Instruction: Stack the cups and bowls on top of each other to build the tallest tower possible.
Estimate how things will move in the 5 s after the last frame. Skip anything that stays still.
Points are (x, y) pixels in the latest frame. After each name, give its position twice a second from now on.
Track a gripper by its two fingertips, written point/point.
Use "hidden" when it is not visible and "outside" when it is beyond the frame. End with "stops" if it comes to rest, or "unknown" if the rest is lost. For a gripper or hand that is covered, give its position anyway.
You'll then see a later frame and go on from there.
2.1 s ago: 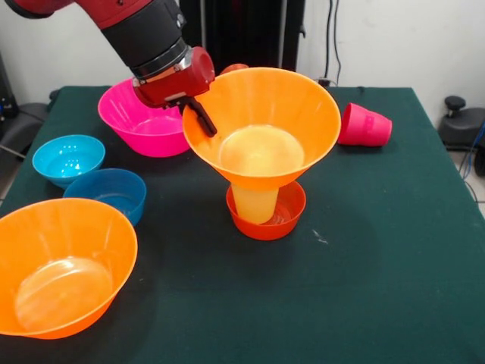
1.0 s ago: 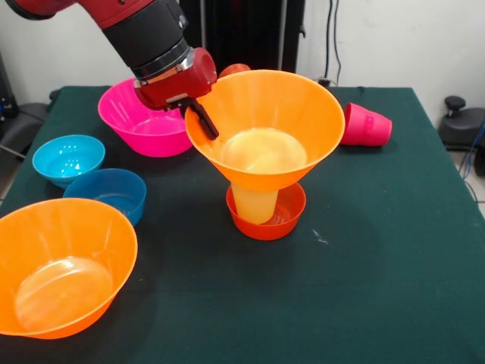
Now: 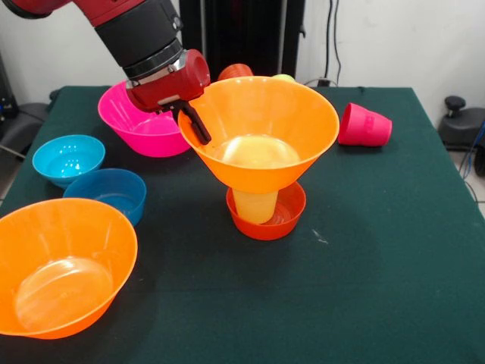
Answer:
large orange bowl: (258, 133) (258, 133) (259, 138) (260, 149) (264, 151) stops
gripper: (205, 143)/(205, 143) (205, 143)/(205, 143) (205, 143)/(205, 143) (215, 140)/(196, 146) (224, 140)/(200, 148) (229, 142)/(205, 150) (229, 141)/(205, 149) (229, 140)/(205, 148) (222, 138)/(198, 146) (204, 125)/(179, 133) (203, 107)/(177, 116)

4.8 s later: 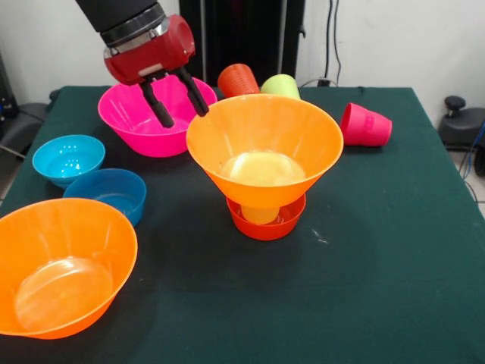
gripper: (202, 114)/(177, 123) (204, 87)/(177, 98) (175, 55)/(144, 66) (144, 36)/(108, 45) (121, 32)/(81, 39) (84, 36)/(43, 39) (61, 31)/(21, 30) outside outside outside (246, 20)/(209, 21)

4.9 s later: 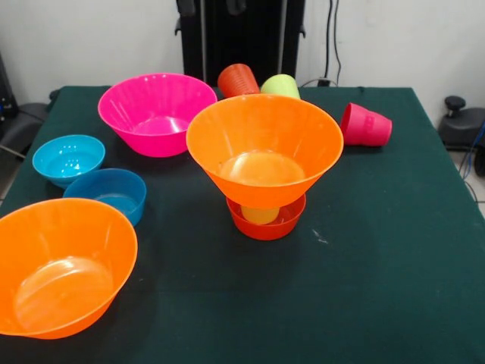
large orange bowl: (264, 150) (264, 150) (264, 150) (264, 150) (264, 150) (264, 150) (264, 150) (264, 150) (264, 150) (264, 150) (289, 148)
gripper: (238, 15)/(201, 17) (256, 34)/(221, 35) (261, 51)/(228, 52) (268, 70)/(237, 69) (279, 67)/(250, 66) (281, 66)/(253, 64) (290, 75)/(263, 74) (313, 75)/(286, 74) (330, 76)/(303, 76) (337, 99)/(311, 99) (359, 114)/(333, 115)

